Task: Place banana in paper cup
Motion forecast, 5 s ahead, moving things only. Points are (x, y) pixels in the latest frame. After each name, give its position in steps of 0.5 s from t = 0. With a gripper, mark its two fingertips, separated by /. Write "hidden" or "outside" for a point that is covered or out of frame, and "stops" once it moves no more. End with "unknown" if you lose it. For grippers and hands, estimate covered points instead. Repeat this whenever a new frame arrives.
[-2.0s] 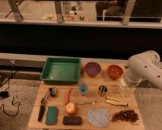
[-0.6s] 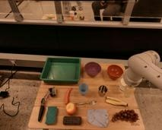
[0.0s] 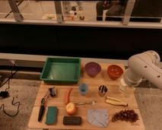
robot's right gripper: (126, 96)/(121, 77) (126, 96)/(121, 77) (126, 96)/(121, 77) (126, 96)/(121, 77) (126, 96)/(121, 77) (126, 96)/(121, 77) (126, 96)/(121, 77) (126, 96)/(121, 77) (126, 96)/(121, 77) (125, 92)/(122, 81) (124, 91)/(122, 81)

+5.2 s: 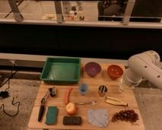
robot's right gripper: (124, 91)/(122, 81) (125, 94)/(121, 79) (125, 94)/(121, 79) (125, 94)/(121, 79) (125, 94)/(121, 79) (125, 94)/(121, 79) (125, 95)/(121, 79) (125, 96)/(121, 80) (123, 99)/(119, 83) (123, 102)/(120, 87) (123, 105)/(119, 90)

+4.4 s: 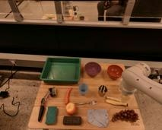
robot's right gripper: (123, 101)/(120, 86) (123, 105)/(119, 90) (121, 105)/(116, 90) (120, 106)/(115, 92) (120, 107)/(115, 92) (118, 105)/(114, 91) (120, 106)/(115, 92) (120, 108)/(116, 94) (118, 105)/(116, 97) (117, 102)/(116, 99) (118, 99)/(117, 96)

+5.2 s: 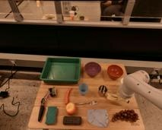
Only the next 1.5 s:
yellow banana: (117, 98) (119, 94) (119, 90) (117, 84)
robot's right gripper: (119, 98)/(118, 95) (120, 96)/(119, 93) (120, 91)/(119, 88) (118, 85)/(117, 82)

